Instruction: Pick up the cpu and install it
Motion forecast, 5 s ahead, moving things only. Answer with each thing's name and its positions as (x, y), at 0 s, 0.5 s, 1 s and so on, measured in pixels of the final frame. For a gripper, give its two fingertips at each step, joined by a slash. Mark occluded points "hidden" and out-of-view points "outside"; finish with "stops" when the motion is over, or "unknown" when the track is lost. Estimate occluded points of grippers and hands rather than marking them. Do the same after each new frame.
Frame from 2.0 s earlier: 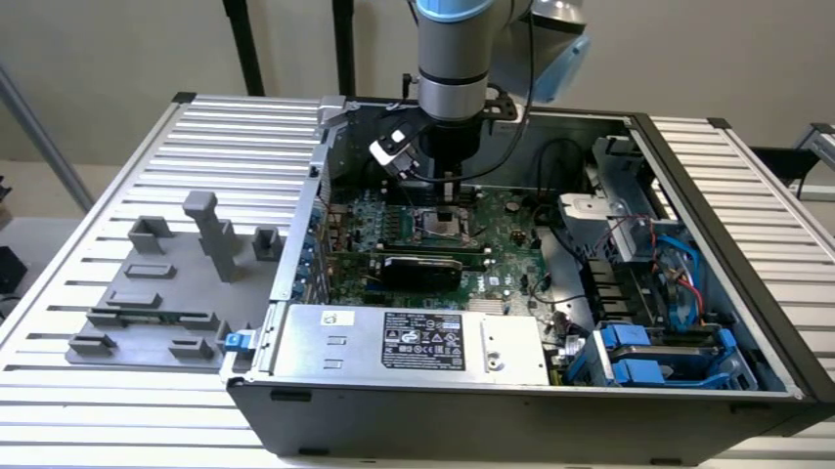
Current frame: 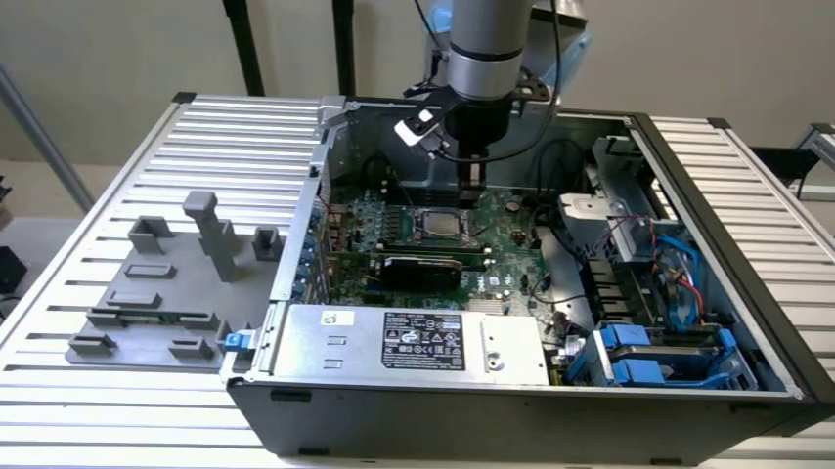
metal socket locking lever: (478, 233) (478, 233) (478, 233) (478, 233) (478, 233) (478, 233) (476, 231) (470, 221) (459, 221) (449, 228) (442, 235)
gripper: (465, 208)/(465, 208) (481, 204)/(481, 203) (498, 201)/(498, 200) (514, 201)/(514, 201) (523, 205)/(523, 204) (517, 210)/(517, 209) (504, 212)/(504, 211) (492, 211)/(492, 211) (478, 211)/(478, 210) (463, 211)/(463, 210) (448, 212)/(448, 211)

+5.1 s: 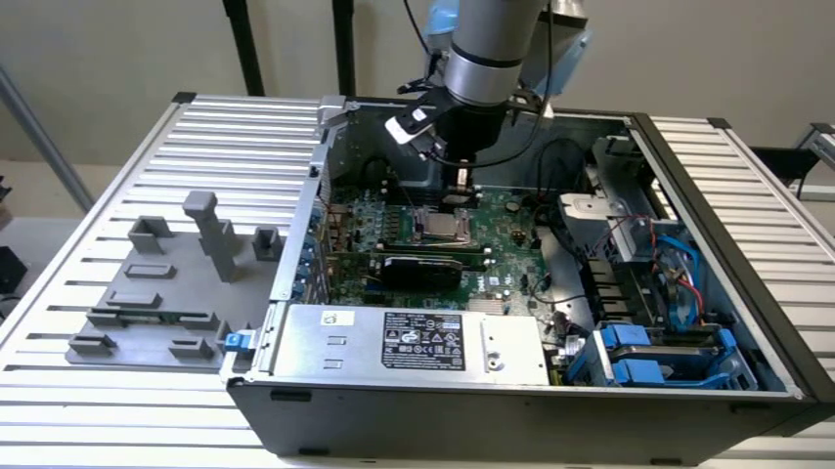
gripper: (445, 212)/(445, 212) (429, 213)/(429, 212) (419, 213)/(419, 212) (419, 217)/(419, 216) (421, 221)/(421, 220) (419, 221)/(419, 221) (417, 224)/(417, 224) stops

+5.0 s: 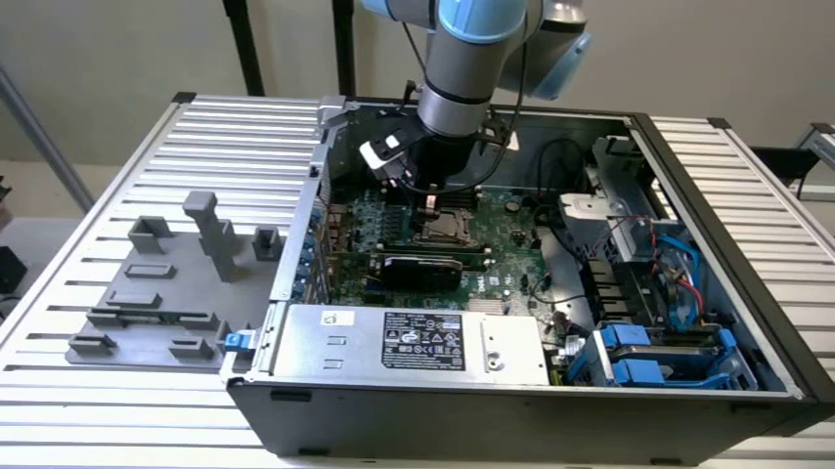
gripper: (416, 229)/(416, 228) (415, 226)/(415, 225) (411, 224)/(411, 224) (406, 224)/(406, 223) (406, 224)/(406, 223) (406, 224)/(406, 223) (406, 223)/(406, 223) (405, 221)/(405, 220) (402, 218)/(402, 217) (397, 217)/(397, 217) (395, 217)/(395, 216)

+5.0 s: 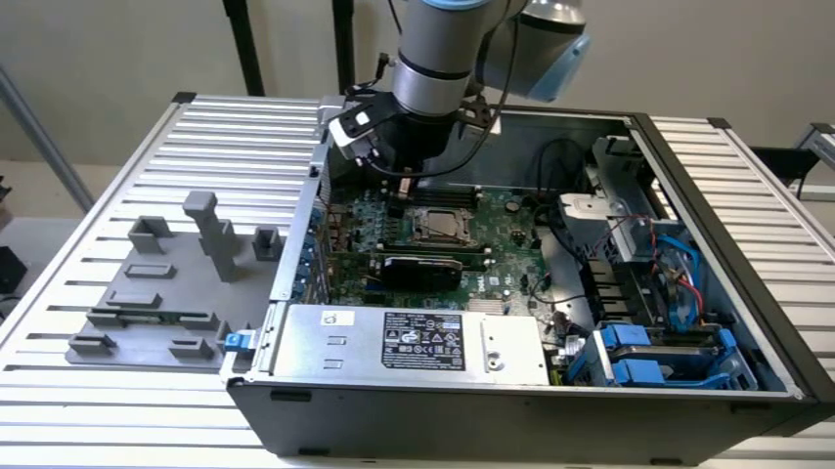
gripper: (395, 217)/(395, 216) (394, 215)/(394, 214) (392, 208)/(393, 207) (393, 202)/(393, 202) (393, 197)/(393, 196) (393, 192)/(393, 191) (391, 189)/(391, 189) (388, 188)/(389, 188) stops

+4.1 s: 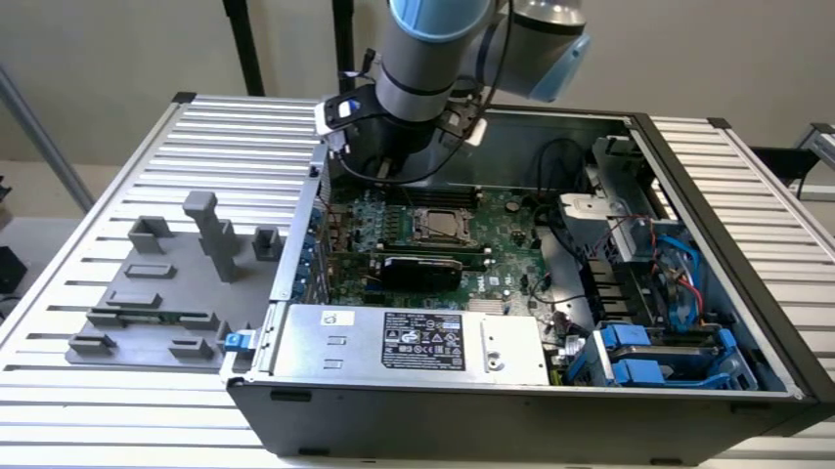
metal socket locking lever: (406, 194) (406, 194) (406, 193) (407, 193) (407, 193) (412, 192) (419, 192) (428, 194) stops
gripper: (386, 187)/(386, 186) (386, 184)/(387, 183) (387, 183)/(388, 183) (388, 182)/(388, 181) (390, 180)/(390, 179) (397, 178)/(397, 177) (409, 177)/(409, 177) (423, 178)/(423, 177) (424, 180)/(424, 180) (423, 185)/(423, 184) (419, 188)/(420, 188)

